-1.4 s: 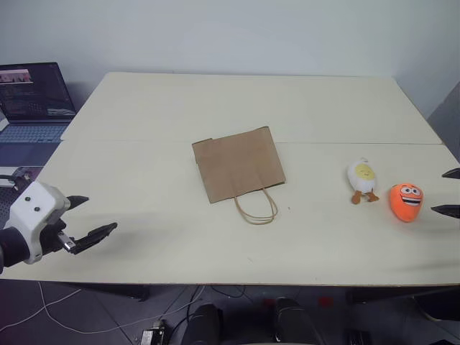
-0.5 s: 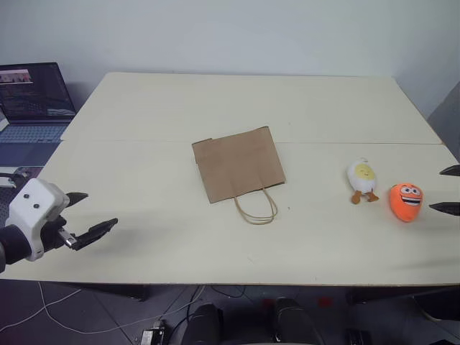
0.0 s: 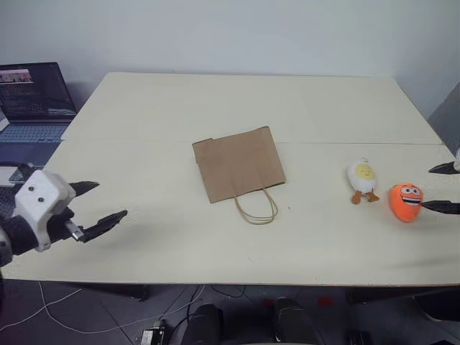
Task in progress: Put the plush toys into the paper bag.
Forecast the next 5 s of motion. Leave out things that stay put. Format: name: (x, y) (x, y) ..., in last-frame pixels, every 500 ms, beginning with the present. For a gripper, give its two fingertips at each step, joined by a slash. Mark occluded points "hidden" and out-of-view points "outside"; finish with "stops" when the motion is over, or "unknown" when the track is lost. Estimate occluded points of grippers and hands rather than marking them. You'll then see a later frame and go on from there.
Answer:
brown paper bag: (239, 165) (239, 165) (239, 165) (239, 165) (239, 165) (243, 159) (246, 155) (247, 156) (248, 156) (246, 159) (239, 158)
left gripper: (99, 184)/(127, 212) (161, 186)/(180, 215) (222, 188)/(233, 218) (261, 191)/(267, 219) (267, 204)/(270, 211) (273, 174)/(275, 177) (277, 157)/(277, 160) (279, 145)/(280, 148) (281, 132)/(282, 135) (280, 116)/(280, 119) (277, 93)/(277, 96)
right gripper: (428, 171)/(419, 203) (398, 181)/(390, 217) (368, 191)/(362, 230) (350, 197)/(345, 238) (349, 199)/(343, 239) (311, 187)/(297, 220) (272, 183)/(265, 190) (259, 176)/(254, 182) (246, 169)/(242, 174) (243, 174)/(239, 179) (241, 178)/(236, 183)

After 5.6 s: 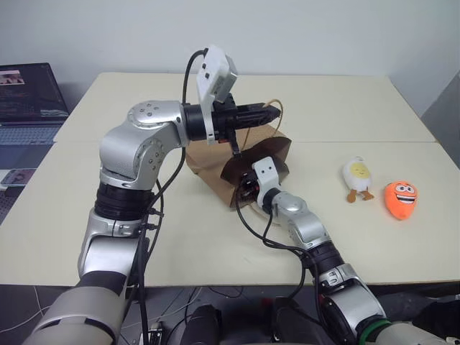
brown paper bag: (239, 162) (240, 159) (244, 156) (247, 159) (244, 155) (242, 154) (242, 154) (244, 157) (243, 157) (225, 162) (221, 168)
white egg plush toy: (363, 179) (363, 179) (363, 179) (363, 179) (367, 175) (343, 163) (320, 164) (288, 175) (260, 179) (245, 178) (244, 188)
left gripper: (280, 111)/(280, 114) (280, 119)/(281, 122) (281, 131)/(282, 134) (288, 132)/(289, 134) (280, 130)/(281, 133) (279, 126)/(279, 129) (279, 122)/(280, 125) (286, 126)/(286, 129) (290, 130)/(291, 133) (290, 133)/(291, 136) (283, 132)/(284, 134)
right gripper: (240, 178)/(236, 183) (255, 165)/(242, 178) (351, 138)/(322, 160) (361, 165)/(345, 178) (365, 164)/(358, 172) (343, 154)/(334, 164) (322, 154)/(310, 164) (289, 164)/(278, 174) (260, 166)/(250, 176) (244, 165)/(234, 174) (243, 177)/(232, 186)

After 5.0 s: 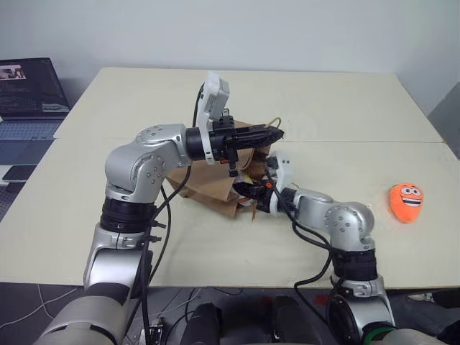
brown paper bag: (221, 168) (232, 164) (233, 163) (241, 164) (244, 166) (244, 166) (239, 165) (236, 164) (238, 167) stops
orange carrot plush toy: (406, 201) (406, 201) (406, 201) (406, 201) (406, 201) (405, 201) (359, 175) (285, 192) (263, 184) (257, 172) (257, 170)
left gripper: (283, 132)/(284, 134) (284, 132)/(285, 134) (280, 133)/(280, 136) (285, 138)/(286, 141) (293, 147)/(293, 149) (288, 147)/(289, 149) (277, 141)/(277, 144) (274, 140)/(274, 143) (277, 145)/(277, 148) stops
right gripper: (243, 177)/(232, 186) (237, 172)/(226, 181) (276, 171)/(254, 189) (390, 152)/(359, 170) (420, 188)/(403, 201) (409, 194)/(395, 205) (368, 175)/(357, 183) (297, 193)/(287, 201) (272, 184)/(262, 190) (261, 167)/(252, 175) (277, 168)/(262, 177)

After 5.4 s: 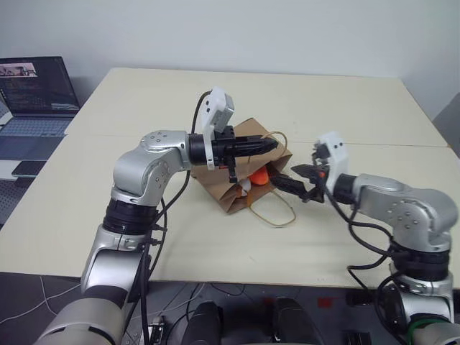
brown paper bag: (241, 165) (238, 165) (234, 165) (232, 165) (230, 153) (260, 152) (270, 152) (273, 152) (276, 151) stops
white egg plush toy: (239, 185) (237, 185) (235, 184) (234, 184) (226, 165) hidden hidden hidden hidden hidden hidden
orange carrot plush toy: (256, 168) (253, 168) (250, 168) (249, 167) (245, 154) hidden hidden hidden hidden hidden hidden
left gripper: (277, 142)/(277, 144) (276, 137)/(276, 140) (274, 131)/(275, 133) (272, 128)/(273, 131) (258, 115)/(259, 118) (249, 100)/(250, 103) (258, 93)/(259, 95) (269, 90)/(270, 93) (274, 91)/(276, 97) (255, 82)/(268, 104) (223, 109)/(239, 129)
right gripper: (290, 168)/(270, 179) (288, 186)/(274, 194) (277, 204)/(271, 207) (275, 210)/(272, 211) (282, 162)/(279, 164) (288, 115)/(286, 117) (290, 105)/(287, 107) (292, 101)/(290, 103) (293, 97)/(290, 99) (302, 92)/(292, 99) (315, 121)/(298, 141)

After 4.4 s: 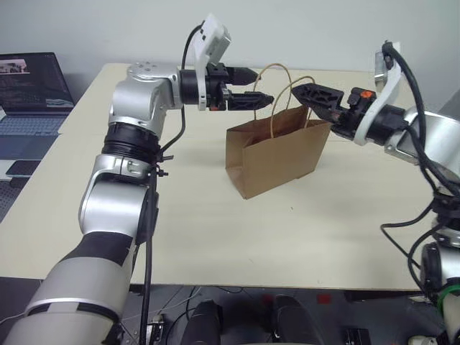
brown paper bag: (277, 150) (277, 150) (277, 150) (277, 150) (277, 150) (277, 150) (278, 150) (280, 150) (282, 149) (271, 171) (275, 187)
left gripper: (261, 76)/(274, 99) (229, 104)/(245, 124) (224, 124)/(242, 142) (231, 131)/(249, 146) (230, 131)/(246, 146) (230, 133)/(243, 150) (237, 139)/(247, 152) (248, 147)/(254, 154) (255, 154)/(259, 156) (241, 169)/(244, 171) (234, 174)/(236, 176)
right gripper: (300, 86)/(291, 91) (313, 115)/(297, 133) (312, 130)/(296, 157) (310, 135)/(296, 166) (308, 143)/(295, 175) (302, 151)/(288, 185) (304, 153)/(289, 186) (312, 149)/(296, 182) (321, 146)/(304, 178) (357, 136)/(344, 174) (359, 149)/(348, 188)

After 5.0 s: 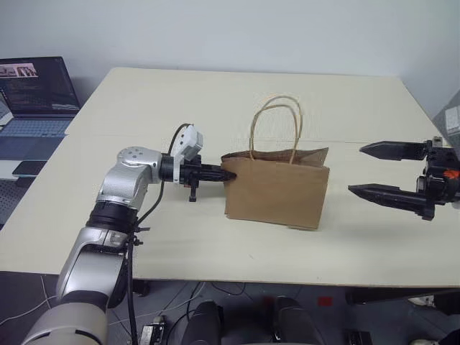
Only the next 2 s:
brown paper bag: (275, 187) (274, 180) (273, 176) stops
left gripper: (234, 174)/(236, 176) (231, 165)/(239, 177) (214, 162)/(224, 184) (161, 164)/(175, 193) (111, 157)/(132, 188)
right gripper: (359, 149)/(348, 188) (355, 152)/(343, 189) (358, 148)/(345, 184) (377, 136)/(365, 172) (395, 130)/(387, 166)

